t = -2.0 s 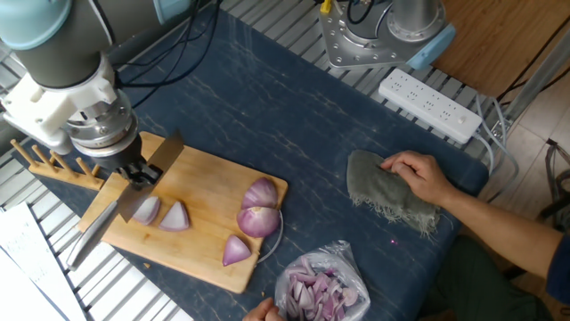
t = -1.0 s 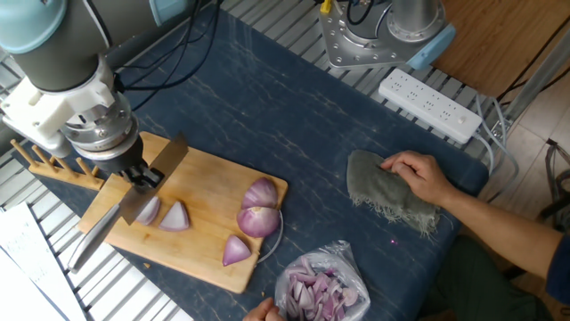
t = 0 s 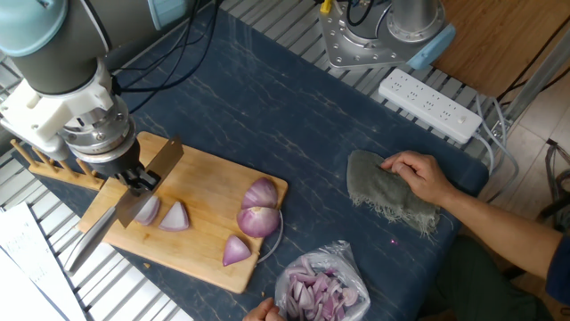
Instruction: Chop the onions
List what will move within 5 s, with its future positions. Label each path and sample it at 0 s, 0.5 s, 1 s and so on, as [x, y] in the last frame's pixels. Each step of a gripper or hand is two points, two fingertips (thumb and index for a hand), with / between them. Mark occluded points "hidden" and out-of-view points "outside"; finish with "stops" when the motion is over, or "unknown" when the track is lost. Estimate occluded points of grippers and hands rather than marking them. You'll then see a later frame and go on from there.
steel cleaver: [129, 200] [129, 200] [128, 202] [129, 204] [130, 206] [127, 206] [126, 204] [133, 199] [146, 204] [159, 209] [160, 214]
pointed red onion slice: [139, 207] [139, 207] [139, 207] [139, 207] [138, 210] [127, 221] [120, 228] stops
curved red onion slice: [145, 210] [145, 210] [145, 210] [146, 210] [145, 213] [138, 226] [134, 235] stops
narrow red onion slice: [151, 211] [151, 211] [151, 211] [152, 211] [151, 211] [147, 210] [145, 208] [152, 203] [164, 206] [177, 207] [190, 210]
hand on the left: [275, 309]/[271, 299] [275, 309]/[271, 299] [275, 309]/[271, 299] [275, 309]/[271, 299] [275, 309]/[271, 299] [275, 309]/[271, 299] [275, 309]/[271, 299] [271, 307]/[267, 298] [263, 302]/[260, 295] [258, 299]/[253, 296] [279, 305]/[273, 301]
gripper: [141, 192]/[140, 192] [140, 193]/[140, 193] [139, 196]/[139, 196] [139, 200]/[138, 200] [136, 207]/[136, 206] [135, 212]/[134, 212] [136, 194]/[135, 194] [145, 189]/[145, 189] [159, 195]/[158, 195] [171, 195]/[170, 194] [172, 197]/[172, 197]

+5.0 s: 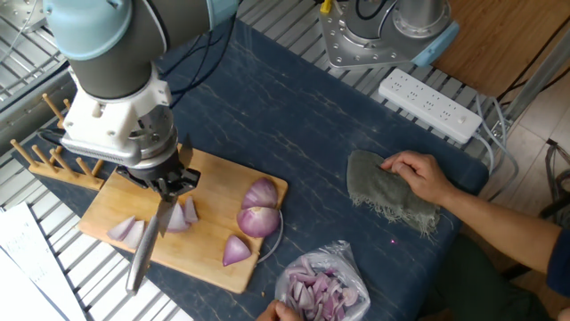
steel cleaver: [160, 214] [160, 215] [161, 219] [161, 219] [163, 218] [164, 218] [164, 218] [166, 222] [166, 222] [167, 228] [162, 222]
gripper: [172, 197]/[171, 197] [169, 199]/[168, 199] [170, 201]/[169, 201] [169, 200]/[168, 200] [170, 200]/[169, 200] [172, 204]/[171, 204] [172, 206]/[171, 206] [172, 208]/[172, 208] [171, 213]/[171, 213] [169, 221]/[168, 221] [160, 205]/[159, 205]

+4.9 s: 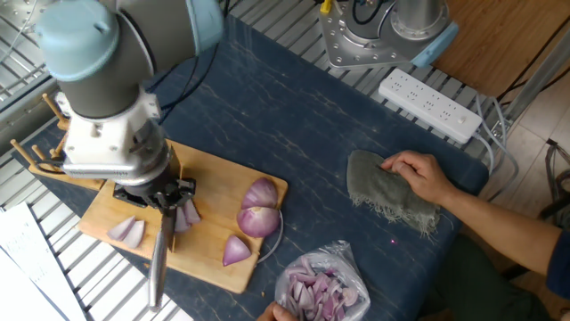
steel cleaver: [167, 227] [146, 203] [132, 186] [121, 174] [120, 172] [121, 175] stops
thick red onion slice: hidden hidden [157, 230] [157, 230] [158, 227] [160, 226] [169, 228] [172, 229] [175, 229] [180, 230] [181, 232]
triangular red onion slice: [182, 219] [176, 225] [173, 228] [173, 228] [175, 226] [180, 225] [196, 229] [204, 230] stops
hand on the left: [276, 308]/[273, 303] [276, 308]/[273, 303] [266, 298]/[259, 295] [217, 251]/[193, 251] [188, 231]/[165, 231] [184, 229]/[166, 226] [196, 234]/[178, 230] [186, 239]/[164, 237] [181, 237]/[161, 233] [188, 237]/[172, 229] [191, 240]/[173, 233]
gripper: [165, 220]/[164, 220] [152, 188]/[152, 188] [139, 172]/[139, 172] [130, 161]/[130, 161] [129, 159]/[129, 159] [131, 164]/[130, 164] stops

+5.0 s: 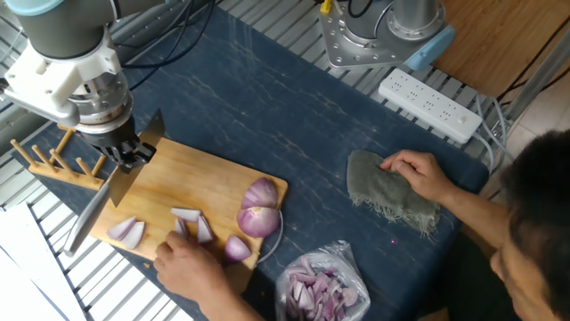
thick red onion slice: [181, 232] [181, 233] [181, 233] [179, 232] [175, 236] [169, 235] [173, 235] stops
hand on the left: [191, 240]/[173, 233] [197, 250]/[186, 247] [194, 244]/[181, 239] [191, 242]/[177, 237] [173, 243]/[163, 238] [164, 245]/[154, 240] [175, 240]/[161, 235] [180, 237]/[164, 231] [166, 235]/[149, 230] [132, 230]/[110, 229] [130, 231]/[107, 229]

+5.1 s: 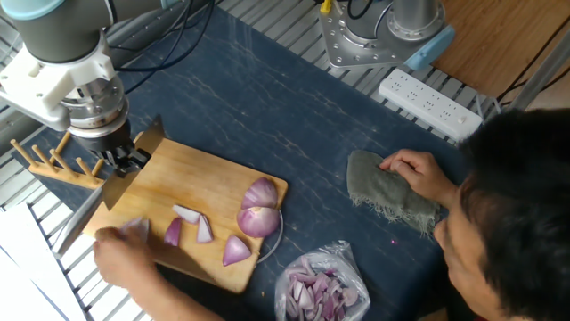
pointed red onion slice: [130, 227] [140, 221] [143, 223] [145, 224] [147, 223] stops
curved red onion slice: [140, 232] [147, 226] [153, 227] [156, 227] [157, 227] [157, 226] stops
hand on the left: [132, 232]/[109, 229] [150, 228]/[127, 221] [153, 233]/[136, 230] [161, 234]/[146, 233] [180, 234]/[163, 232] [187, 234]/[169, 230] [188, 235]/[170, 229] [176, 232]/[157, 224] [153, 223]/[132, 214] [155, 217]/[136, 216] [152, 217]/[130, 219]

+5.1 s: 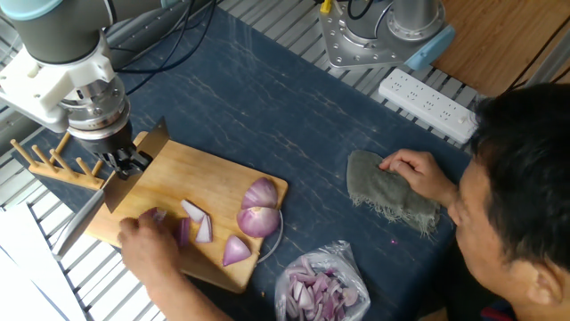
narrow red onion slice: [193, 211] [193, 211] [193, 211] [193, 211] hidden hidden hidden hidden hidden [167, 221] [167, 221]
hand on the left: [151, 218]/[128, 219] [147, 219]/[130, 218] [150, 220]/[134, 209] [153, 217]/[133, 218] [158, 217]/[139, 215] [166, 217]/[150, 209] [174, 218]/[160, 202] [164, 210]/[146, 205] [169, 213]/[154, 208] [183, 226]/[166, 222] [186, 229]/[169, 224]

